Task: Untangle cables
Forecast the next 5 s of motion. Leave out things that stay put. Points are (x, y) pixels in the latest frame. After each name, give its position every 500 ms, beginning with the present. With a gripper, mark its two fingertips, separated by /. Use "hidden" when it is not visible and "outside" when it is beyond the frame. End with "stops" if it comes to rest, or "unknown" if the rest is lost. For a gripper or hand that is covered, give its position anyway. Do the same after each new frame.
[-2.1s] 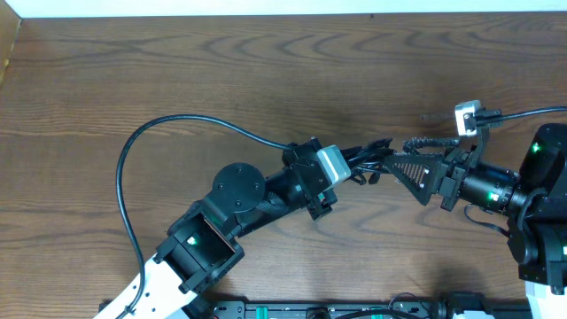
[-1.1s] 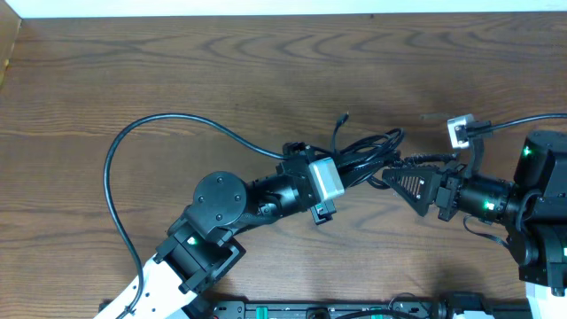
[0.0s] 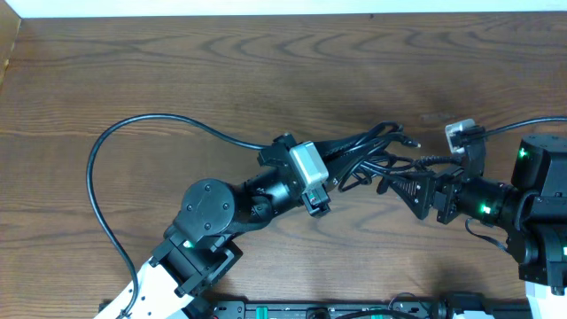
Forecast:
tangled black cable bundle: (372, 161) (372, 167) (352, 143) (348, 126) (383, 143) (399, 149) (403, 153) (394, 156) (337, 159) (291, 148) (330, 165)
robot's left gripper: (370, 140)/(371, 142) (370, 145)/(371, 147) (336, 108)/(338, 109) (330, 103)/(331, 104) (368, 120)/(370, 122) (405, 137)/(407, 138) (408, 139)/(410, 140) (372, 126)/(373, 127) (295, 127)/(297, 128) (265, 130)/(267, 130) (324, 153)/(325, 155)
robot's right gripper: (388, 178)/(414, 165) (390, 184)/(416, 165) (391, 206)/(417, 177) (385, 222)/(414, 172) (384, 238)/(403, 178) (386, 226)/(398, 186) (390, 195)/(390, 194) (390, 195)/(390, 195) (402, 177)/(402, 177) (418, 161)/(419, 160) (393, 200)/(407, 169)

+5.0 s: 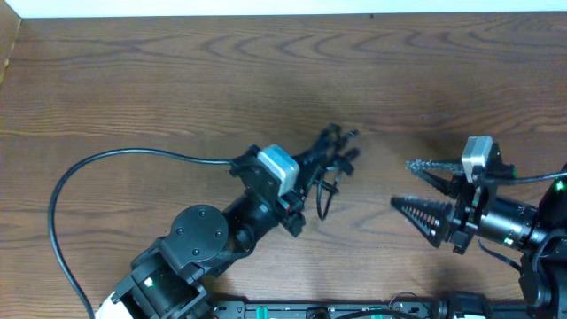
tangled black cable bundle: (330, 165) (367, 163) (384, 162) (395, 162) (390, 162) (389, 157) (391, 159) (391, 164) (389, 165) (375, 160) (354, 151)
robot's left gripper: (324, 153)/(325, 155) (361, 148)/(362, 150) (396, 148)/(397, 150) (399, 149)/(400, 151) (398, 147)/(399, 149) (389, 135)/(390, 137) (398, 147)/(399, 149) (399, 149)/(400, 151) (384, 137)/(385, 139) (381, 150)/(382, 152) (341, 127)/(343, 129)
robot's right gripper: (393, 200)/(407, 169) (390, 228)/(394, 187) (386, 204)/(393, 172) (369, 211)/(372, 182) (367, 211)/(369, 186) (366, 211)/(369, 180) (366, 206)/(368, 181) (363, 194)/(363, 194) (368, 204)/(368, 204) (372, 205)/(372, 205) (376, 204)/(395, 180)

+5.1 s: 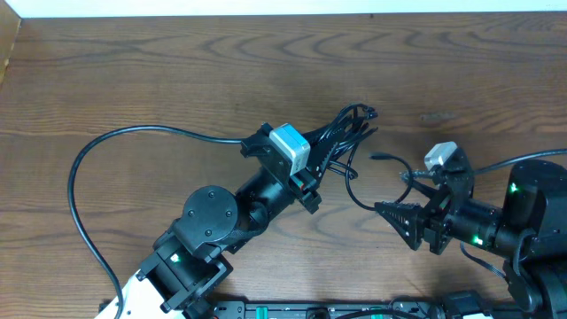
tangled black cable bundle: (350, 149) (346, 152) (348, 172) (358, 202) (365, 218) (368, 218) (364, 206) (359, 191) (354, 177) (363, 175) (376, 177)
robot's left gripper: (339, 127)/(341, 129) (338, 129)/(340, 131) (344, 148)/(345, 150) (361, 188)/(362, 190) (371, 220)/(371, 222) (377, 236)/(377, 239) (373, 213)/(373, 215) (349, 172)/(350, 174) (342, 152)/(343, 153) (355, 155)/(356, 156) (370, 155)/(371, 157)
robot's right gripper: (377, 205)/(401, 179) (377, 228)/(409, 193) (377, 215)/(410, 177) (387, 197)/(421, 166) (395, 188)/(434, 160) (383, 186)/(416, 152) (384, 184)/(424, 151) (390, 207)/(433, 182) (371, 239)/(394, 198) (368, 250)/(379, 200) (369, 239)/(376, 206)

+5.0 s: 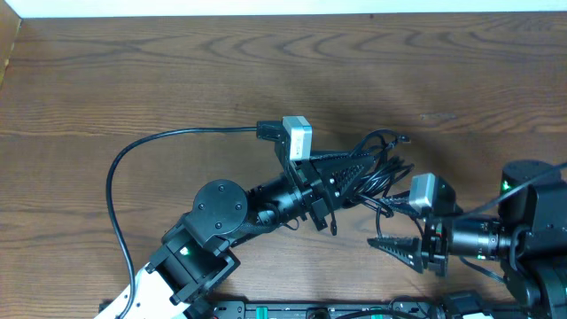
tangled black cable bundle: (376, 177) (377, 182) (368, 184) (359, 187) (356, 186) (359, 179) (366, 178) (370, 182) (361, 179) (351, 176) (360, 180)
robot's left gripper: (370, 155)/(371, 157) (374, 157)/(375, 158) (340, 148)/(342, 148) (315, 155)/(316, 155) (309, 162)/(311, 162) (312, 149)/(314, 149) (336, 152)/(338, 153) (342, 154)/(343, 155) (341, 155)/(342, 157) (341, 154)/(343, 156) (346, 149)/(347, 150)
robot's right gripper: (369, 239)/(376, 206) (368, 212)/(368, 212) (378, 210)/(378, 210) (402, 186)/(402, 186) (415, 164)/(415, 164) (442, 167)/(442, 167) (449, 191)/(449, 191) (447, 203)/(452, 203) (415, 202)/(455, 193) (390, 220)/(419, 185) (385, 218)/(407, 169)

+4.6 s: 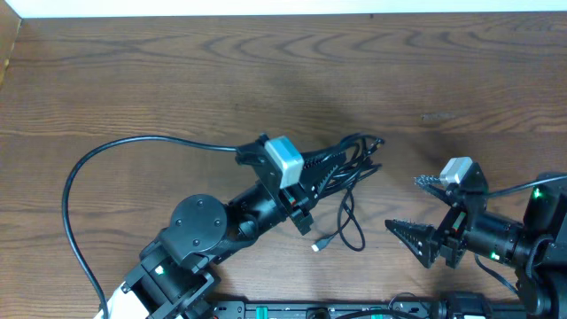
tangled black cable bundle: (349, 175) (363, 182) (372, 204) (376, 202) (379, 201) (389, 191) (392, 180) (391, 169) (396, 167) (399, 167) (402, 167)
robot's left gripper: (342, 151)/(343, 153) (349, 154)/(350, 156) (361, 178)/(362, 181) (366, 177)/(367, 179) (361, 178)/(361, 181) (383, 164)/(383, 166) (369, 133)/(380, 164) (345, 144)/(364, 182) (361, 164)/(371, 212) (341, 144)/(358, 175) (359, 164)/(368, 190)
robot's right gripper: (387, 221)/(415, 183) (385, 214)/(408, 163) (387, 220)/(406, 153) (389, 227)/(405, 154) (389, 221)/(408, 148) (384, 202)/(386, 174) (385, 182)/(385, 180) (399, 158)/(399, 157) (403, 159)/(404, 158) (411, 157)/(412, 157) (412, 160)/(413, 159)

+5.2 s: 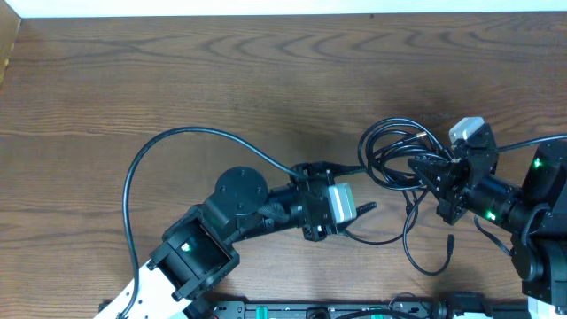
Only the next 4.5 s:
tangled black cable bundle: (402, 167) (395, 175) (392, 184) (393, 186) (388, 190) (390, 184) (391, 182) (389, 191) (388, 206) (386, 212)
robot's left gripper: (367, 170)/(376, 205) (373, 169)/(382, 210) (372, 167)/(382, 205) (366, 162)/(378, 204) (373, 183)/(374, 187) (357, 171)/(358, 173) (330, 171)/(334, 176) (315, 149)/(340, 185) (349, 161)/(367, 216) (368, 192)/(368, 195)
robot's right gripper: (412, 160)/(413, 159) (400, 169)/(401, 168) (398, 177)/(398, 176) (396, 179)/(397, 178) (393, 183)/(393, 181) (399, 176)/(399, 175) (402, 172)/(403, 171) (398, 186)/(399, 185) (392, 205)/(393, 203) (392, 206)/(393, 205)

